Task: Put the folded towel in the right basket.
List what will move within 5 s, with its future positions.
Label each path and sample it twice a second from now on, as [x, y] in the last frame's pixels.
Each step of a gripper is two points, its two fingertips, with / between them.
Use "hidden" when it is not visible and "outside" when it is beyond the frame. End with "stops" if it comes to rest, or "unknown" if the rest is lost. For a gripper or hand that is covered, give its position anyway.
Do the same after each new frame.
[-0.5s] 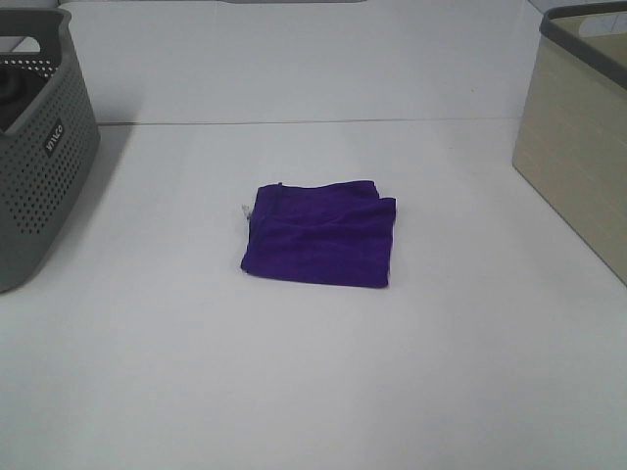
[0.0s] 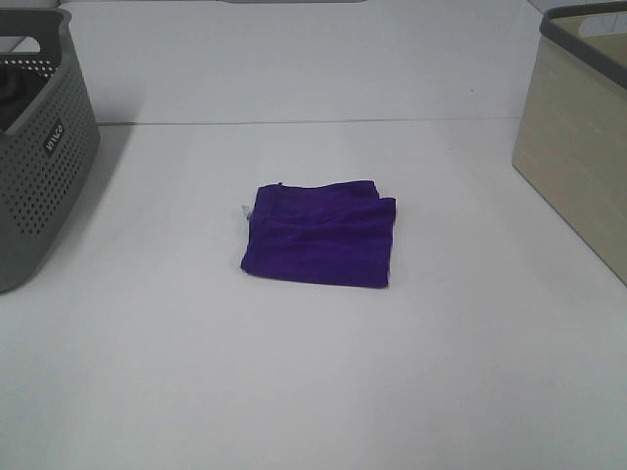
black robot gripper: outside outside outside outside outside outside outside outside [517, 111]/[607, 150] [381, 199]/[447, 224] [372, 212]/[431, 237]

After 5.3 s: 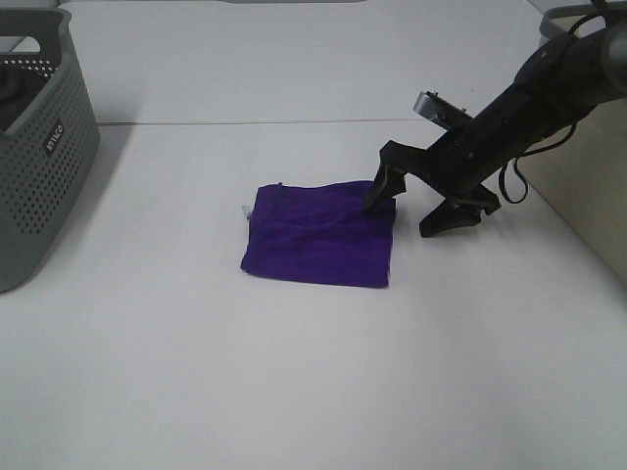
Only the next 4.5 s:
folded purple towel: [319, 234] [256, 243] [259, 253] hidden hidden hidden hidden hidden hidden hidden
black robot gripper: [367, 209]/[423, 235] [292, 240]/[310, 246] [303, 248]/[311, 247] outside outside outside outside outside outside outside

